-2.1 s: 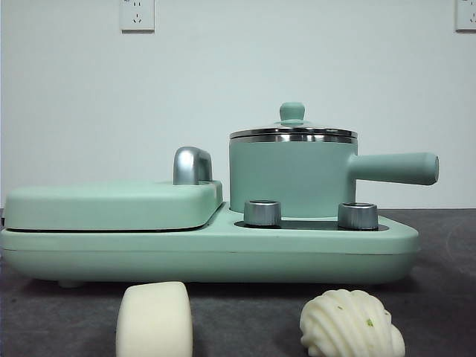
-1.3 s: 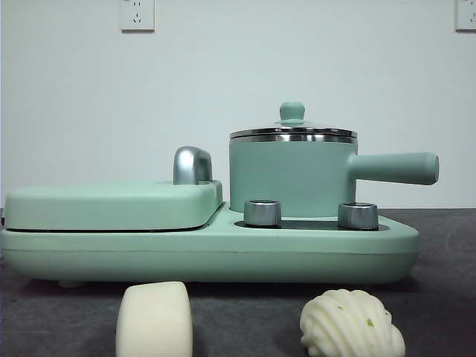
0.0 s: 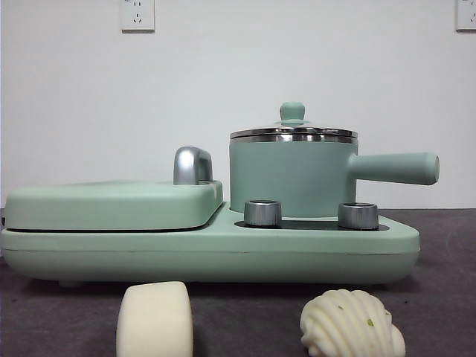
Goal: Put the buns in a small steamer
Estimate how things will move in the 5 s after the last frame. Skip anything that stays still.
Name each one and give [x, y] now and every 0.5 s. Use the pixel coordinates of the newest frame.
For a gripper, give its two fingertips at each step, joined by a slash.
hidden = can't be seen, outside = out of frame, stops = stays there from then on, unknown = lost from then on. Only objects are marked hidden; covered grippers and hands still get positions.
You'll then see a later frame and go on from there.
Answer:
glass pot lid with green knob: [293, 124] [293, 124] [293, 124] [293, 124] [293, 124] [293, 124] [293, 124] [293, 124] [290, 119] [249, 85] [194, 91]
left gripper: outside [65, 14]/[82, 0] [79, 20]/[100, 0] [123, 39]/[153, 10] [176, 66]/[220, 26] [230, 85]/[277, 54] [263, 93]/[308, 76] [278, 118]/[306, 111] [278, 110]/[300, 106] [239, 71]/[261, 69] [185, 79]/[205, 78]

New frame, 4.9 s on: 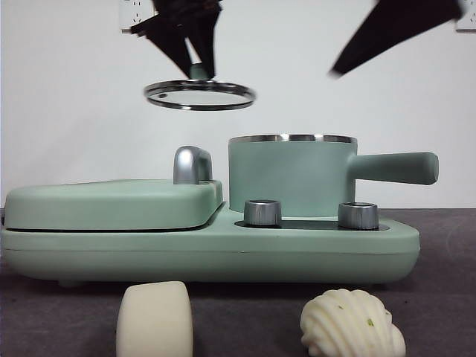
glass pot lid with green knob: [199, 91] [153, 97] hidden [142, 97] [142, 97] [142, 97] [142, 97] [149, 97] stops
smooth white rectangular bun: [154, 324] [154, 324] [159, 312] [235, 113] [276, 131] hidden hidden hidden hidden hidden hidden
ridged scallion flower bun: [352, 327] [352, 327] [352, 327] [352, 327] [352, 327] [352, 327] [352, 327] [352, 327] [352, 327] [351, 324] [323, 186]
left gripper: [191, 78]/[211, 77] [145, 86]/[164, 84] [141, 86]/[161, 85] [136, 86]/[156, 85] [135, 86]/[155, 86] [135, 86]/[155, 86] [136, 86]/[156, 86] [142, 86]/[162, 85] stops
right gripper: [279, 0]/[334, 73] [95, 260]/[220, 260] [122, 301]/[195, 282] [214, 112]/[255, 103] [260, 130]/[287, 126] [261, 151]/[297, 151] [257, 64]/[308, 80] [377, 15]/[431, 39] [336, 262]/[427, 269] [318, 354]/[393, 328] [301, 191]/[358, 175]

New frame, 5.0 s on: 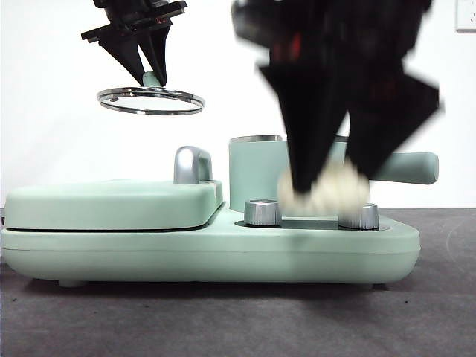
glass pot lid with green knob: [151, 97] [151, 97] [151, 97] [156, 96] [164, 95] [227, 86] [293, 70] [294, 106] [294, 119] [294, 123] [293, 124]
ridged scallion flower bun: [324, 189] [313, 121] hidden hidden hidden hidden hidden hidden hidden hidden hidden
left gripper: [144, 86]/[164, 85] [144, 86]/[164, 85] [144, 86]/[164, 85] [149, 86]/[169, 84] [156, 84]/[176, 83] [215, 71]/[238, 70] [274, 53]/[303, 49] [280, 95]/[305, 91] [282, 113]/[306, 110] [282, 119]/[305, 116] [276, 118]/[313, 109]
right gripper: [301, 193]/[358, 177] [298, 126]/[335, 119] [302, 145]/[333, 143] [318, 107]/[355, 110] [344, 20]/[393, 30] outside outside outside outside outside outside

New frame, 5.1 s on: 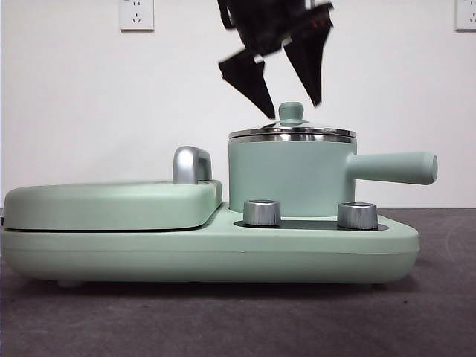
left gripper: [273, 118]/[317, 105] [236, 3]/[284, 0] outside outside outside outside outside outside outside outside outside

